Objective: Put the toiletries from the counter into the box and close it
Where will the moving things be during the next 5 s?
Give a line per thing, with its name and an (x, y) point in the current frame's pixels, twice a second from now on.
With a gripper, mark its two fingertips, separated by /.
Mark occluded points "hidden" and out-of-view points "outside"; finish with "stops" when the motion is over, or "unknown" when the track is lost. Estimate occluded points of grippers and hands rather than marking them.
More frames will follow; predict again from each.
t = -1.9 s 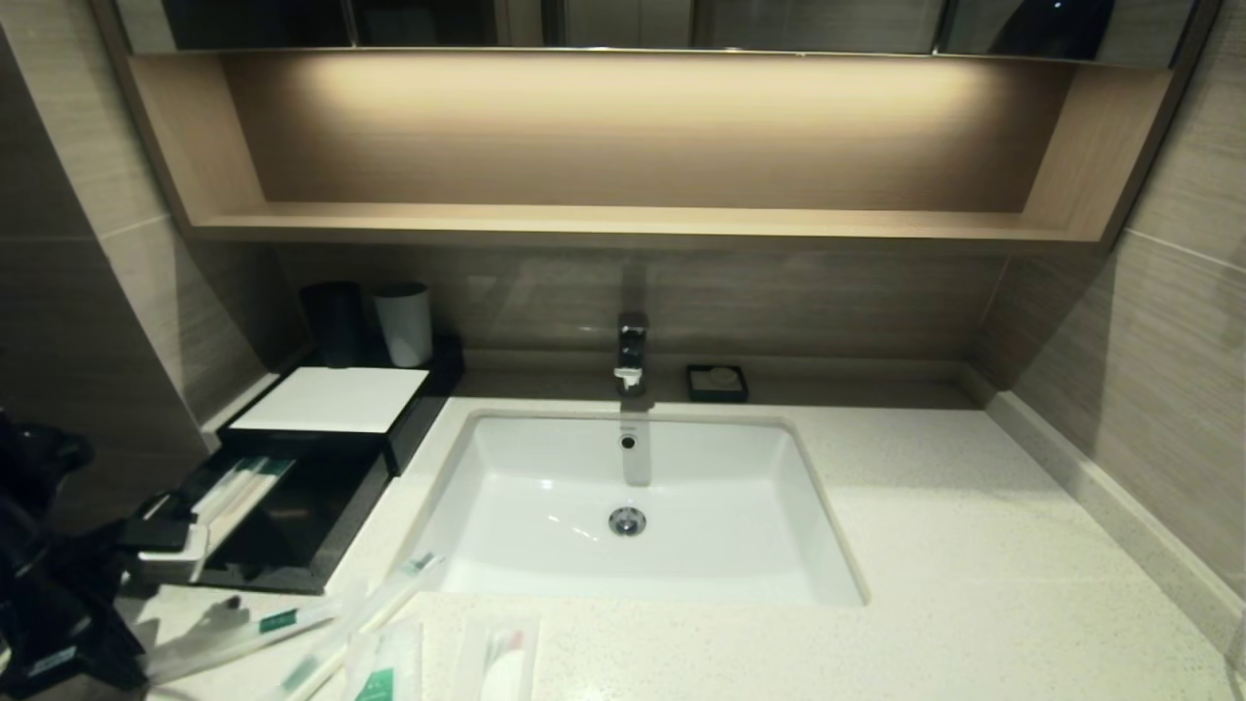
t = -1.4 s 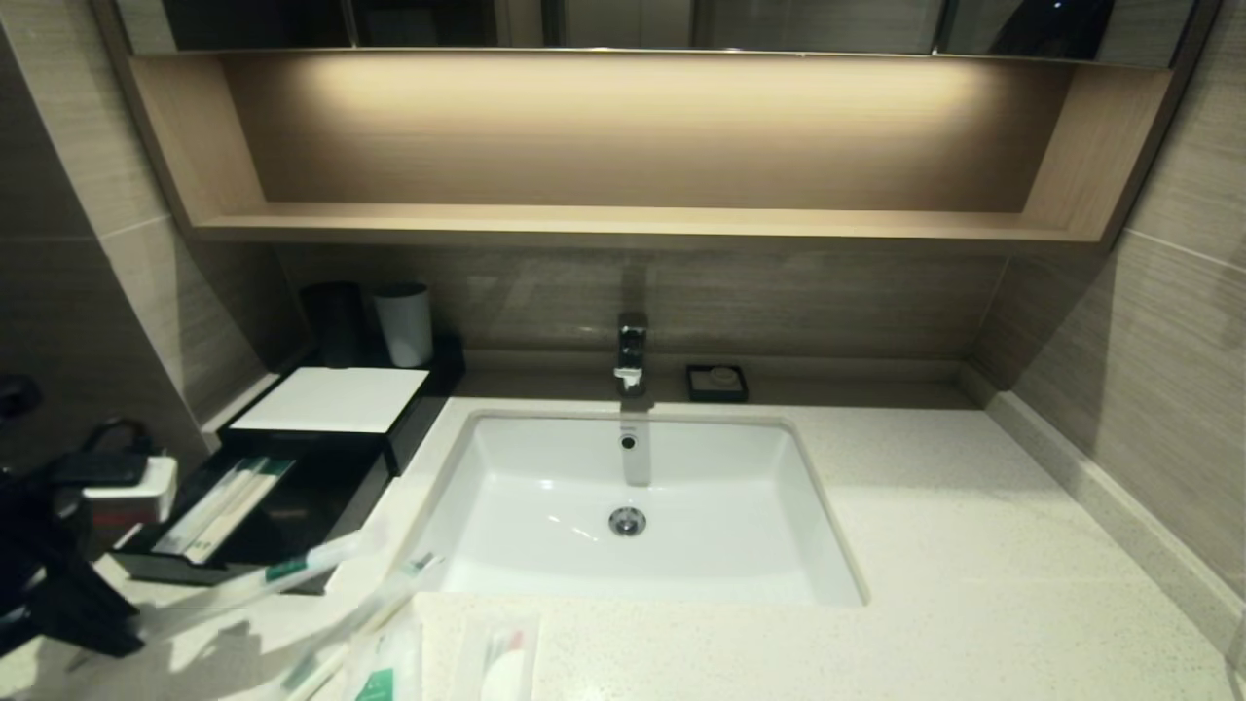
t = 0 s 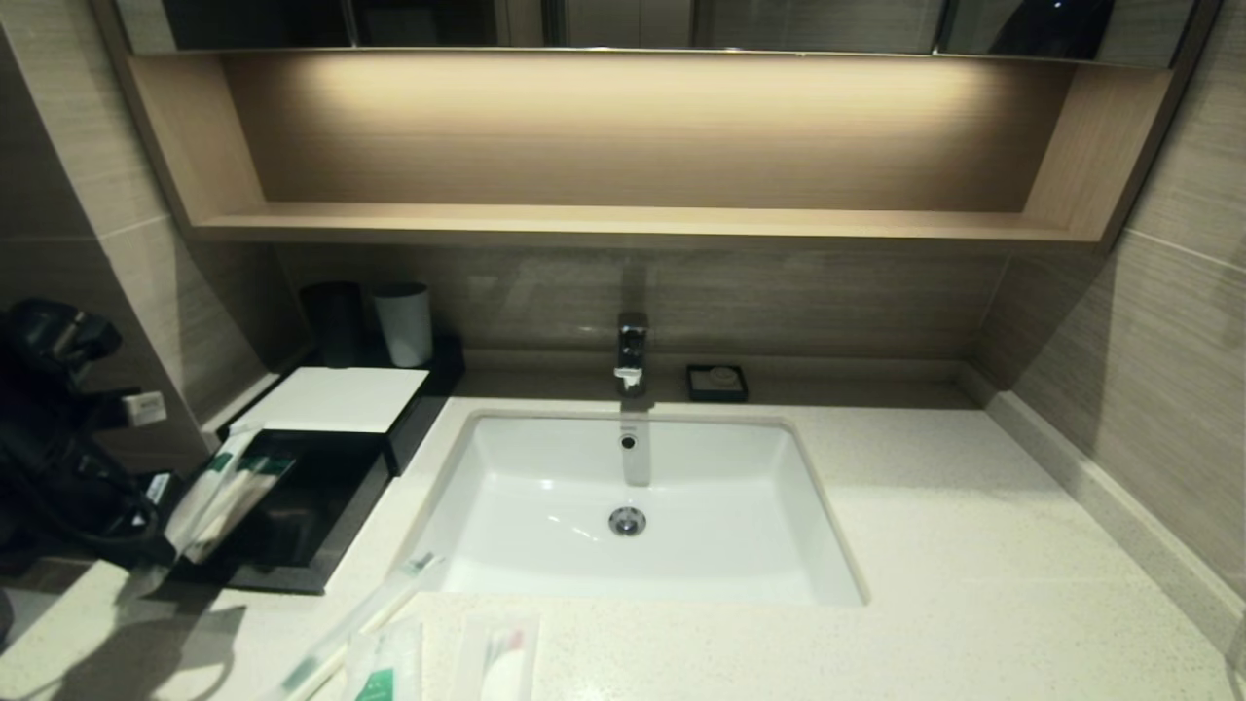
long white toiletry packet with green label: (193, 510) (214, 510) (222, 510) (220, 506) (218, 504) (218, 505) (217, 506) (222, 506) stops
robot's left gripper: (149, 567)/(161, 566) (187, 560)/(198, 557) (198, 561)/(209, 558) (199, 539)/(209, 536) (192, 542)/(202, 539) (179, 546)/(190, 544) (144, 554)/(217, 539) (164, 505)/(236, 500) (141, 656)/(145, 657) (165, 679)/outside outside

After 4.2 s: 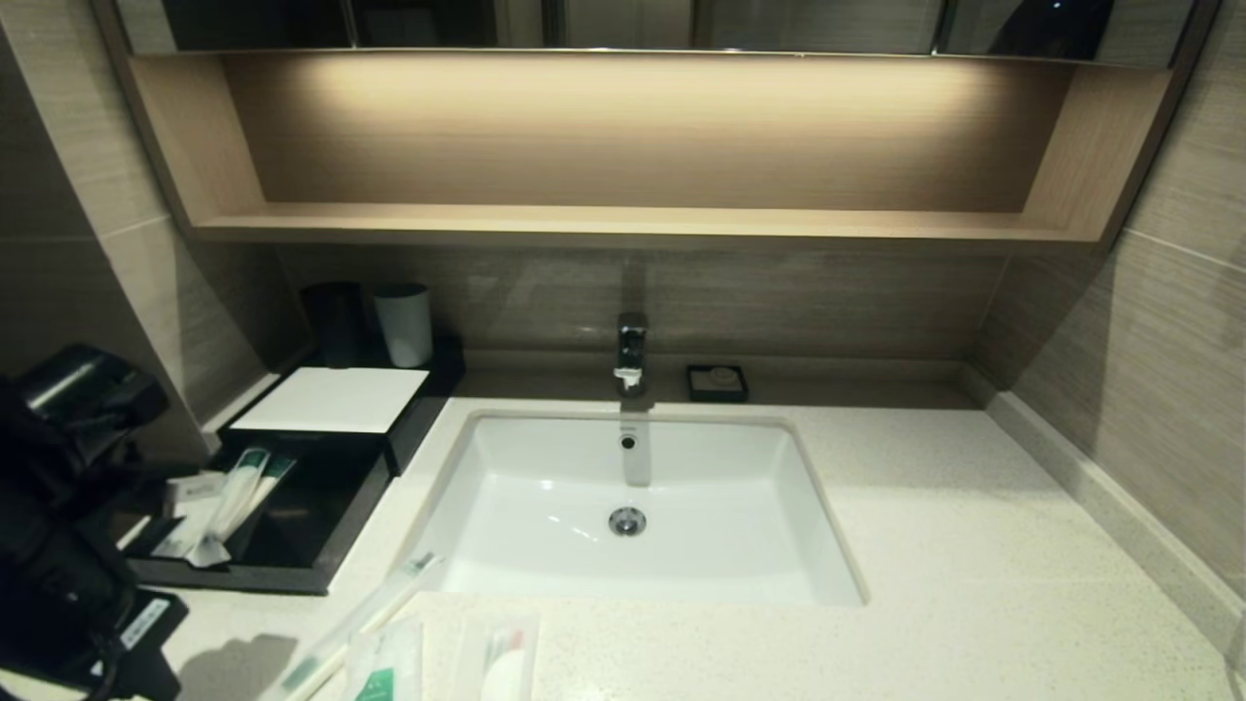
robot's left gripper: (126, 689)/(162, 698) (170, 691)/outside (181, 687)/outside (227, 658)/outside (245, 680)/outside (242, 689)/outside (203, 687)/outside (220, 659)/outside (240, 666)/outside (234, 683)/outside (256, 699)/outside

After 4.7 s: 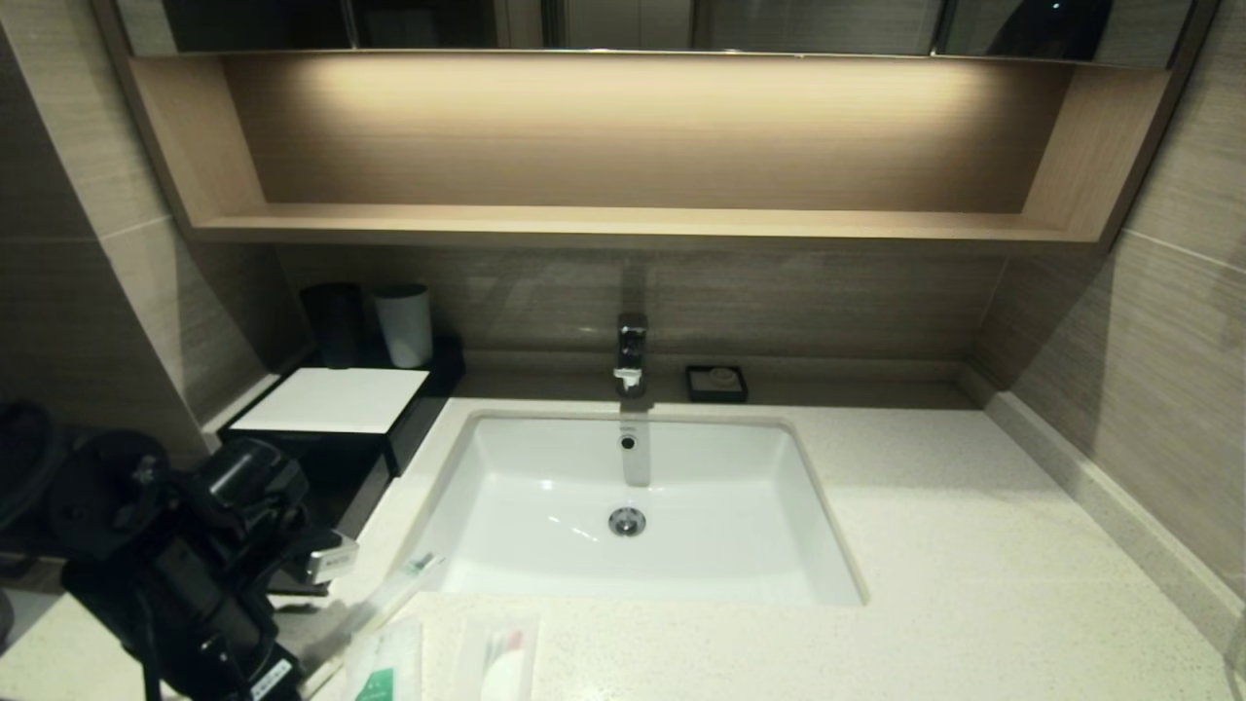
long translucent toothbrush packet: (356, 629) (355, 592) (355, 554) (303, 537) (217, 534) (192, 542) (187, 554) (183, 566) (195, 548) (209, 514) (219, 508)
robot's left gripper: (242, 689)/outside outside (289, 655)/(291, 657) (260, 571)/(263, 572) (194, 593)/(198, 593) (130, 668)/(134, 668) (129, 633)/(133, 632) (138, 639)/(143, 638) (172, 596)/(175, 595) (195, 549)/(198, 549) (207, 559)/(210, 559)

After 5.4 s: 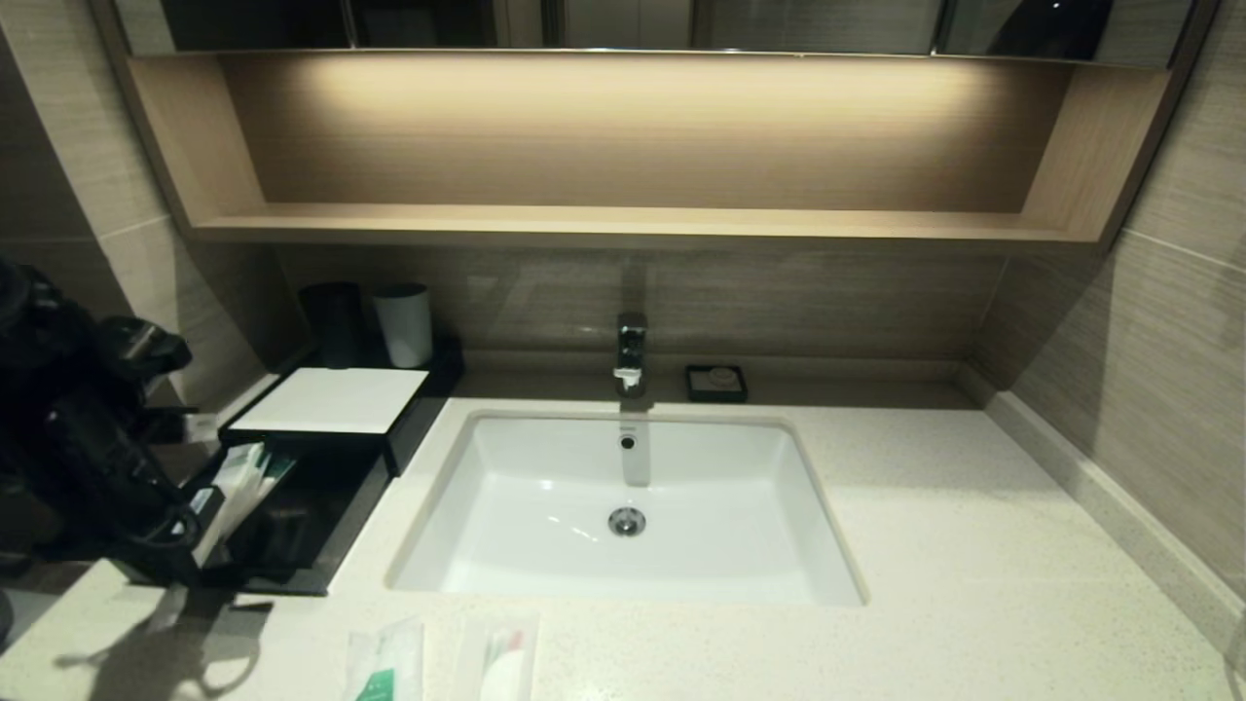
long translucent toothbrush packet: (210, 530) (212, 536) (216, 527) (217, 524) (219, 524) (228, 516) (240, 510) (251, 508) (256, 507) (263, 506) (269, 506)
robot's left gripper: (178, 586)/(181, 586) (175, 592)/(178, 592) (190, 564)/(194, 564) (177, 583)/(180, 582) (197, 567)/(200, 567) (214, 542)/(217, 541) (224, 535)/(227, 535) (255, 532)/(258, 531) (252, 536)/(255, 536) (230, 540)/(252, 536) (194, 535)/(268, 524)

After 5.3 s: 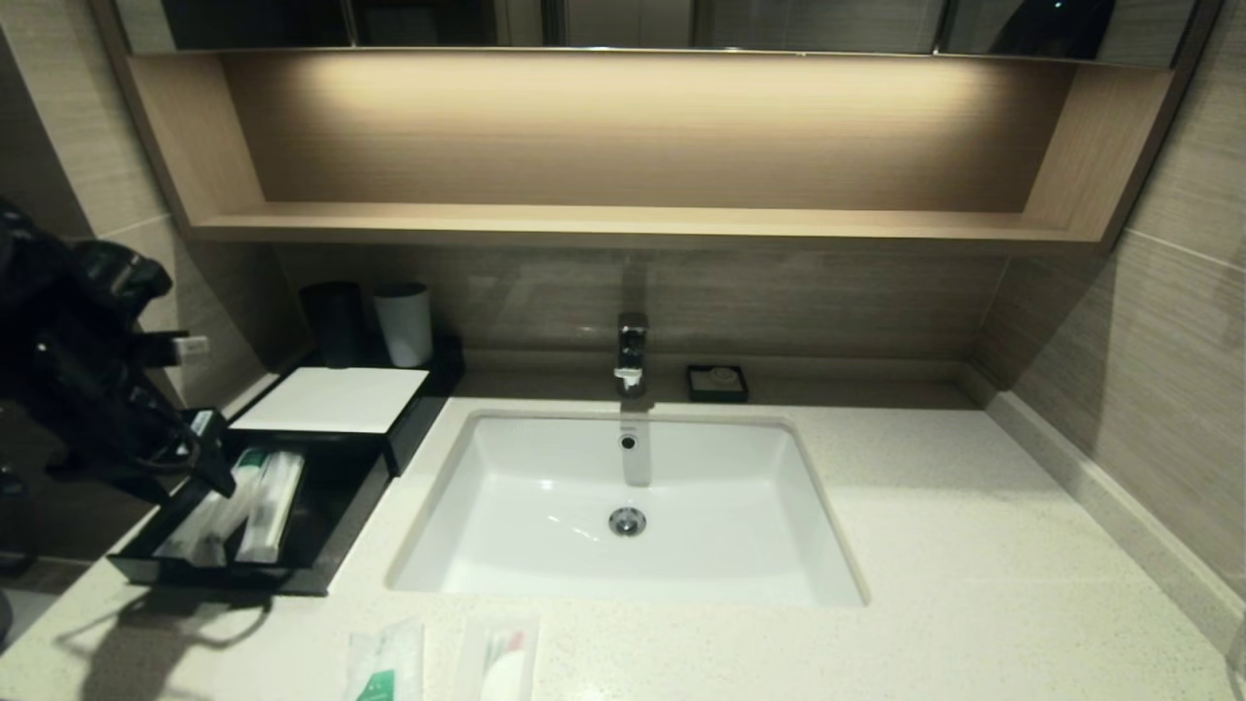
small white sachet with green label: (384, 674) (384, 674) (384, 674) (384, 674) (384, 674) (384, 675) (384, 676) (302, 621) (220, 567) (195, 525) (222, 502)
robot's left gripper: (166, 502)/(229, 497) (176, 642)/(179, 643) (344, 664)/(347, 665) (314, 689)/outside (297, 685)/outside (318, 665)/(421, 685) (339, 692)/outside (358, 670)/(361, 670) (209, 574)/(213, 574) (164, 520)/(167, 519) (228, 499)/(231, 499)

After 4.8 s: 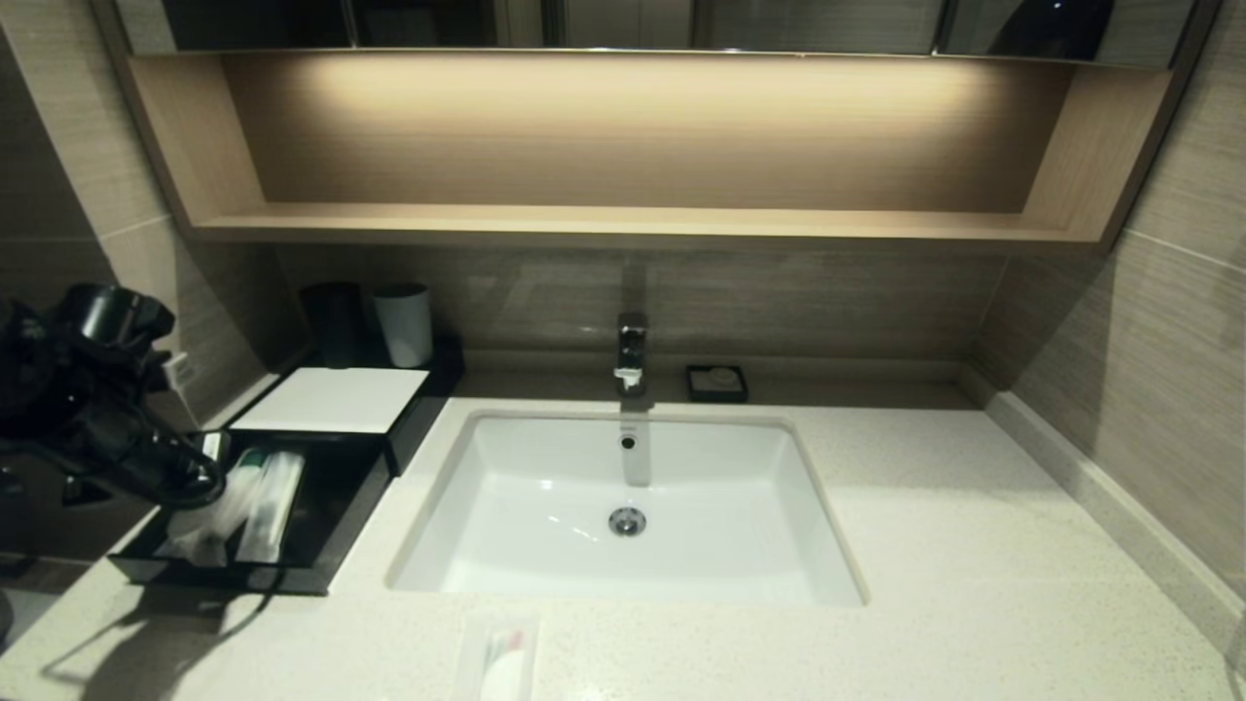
small white sachet with green label: (202, 504) (251, 503) (282, 513) (290, 523) (296, 525) (302, 526) (306, 526) (308, 526) hidden hidden hidden
robot's left gripper: (195, 501)/(198, 500) (260, 511)/(263, 510) (298, 528)/(300, 527) (286, 550)/(288, 550) (278, 554)/(282, 553) (250, 553)/(307, 544) (217, 518)/(287, 512) (310, 582)/(312, 583) (373, 629)/(400, 645) (395, 599)/(456, 633) (421, 579)/(492, 619)

